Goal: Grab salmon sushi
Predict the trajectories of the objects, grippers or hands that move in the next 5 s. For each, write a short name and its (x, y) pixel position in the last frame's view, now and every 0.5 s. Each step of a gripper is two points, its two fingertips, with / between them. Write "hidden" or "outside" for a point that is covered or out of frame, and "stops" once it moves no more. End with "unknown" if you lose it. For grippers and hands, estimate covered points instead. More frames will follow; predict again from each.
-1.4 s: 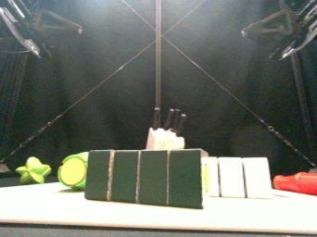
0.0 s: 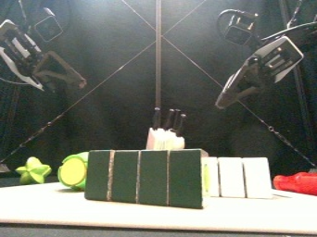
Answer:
left gripper: (84, 83)/(82, 86) (83, 87)/(80, 90) (82, 89)/(79, 92) (81, 89)/(78, 93) (81, 90)/(78, 93) (80, 92)/(77, 95) (79, 93)/(76, 96) stops
right gripper: (216, 104)/(220, 108) (216, 142)/(225, 144) (208, 160)/(220, 164) (206, 163)/(219, 167) (202, 165)/(213, 170) (203, 166)/(217, 171) (205, 167)/(224, 172) (207, 172)/(227, 177) (207, 174)/(221, 178) (206, 175)/(213, 178) (203, 171)/(209, 174)

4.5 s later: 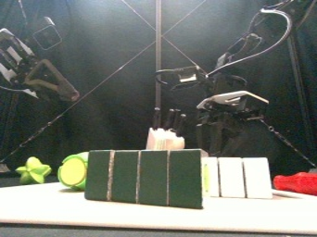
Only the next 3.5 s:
salmon sushi: hidden hidden (192, 134) (163, 82) (161, 80) (158, 85) (156, 86) (157, 89)
left gripper: (78, 96)/(75, 99) (78, 96)/(75, 99) (89, 78)/(87, 81) (108, 34)/(113, 56) (136, 46)/(139, 72) (149, 66)/(145, 84) (157, 75)/(149, 91) (155, 77)/(149, 92)
right gripper: (206, 175)/(213, 178) (204, 173)/(209, 176) (194, 128)/(201, 131) (170, 79)/(175, 83) (168, 77)/(172, 82) (165, 82)/(169, 86) (163, 82)/(167, 87) (163, 85)/(167, 89)

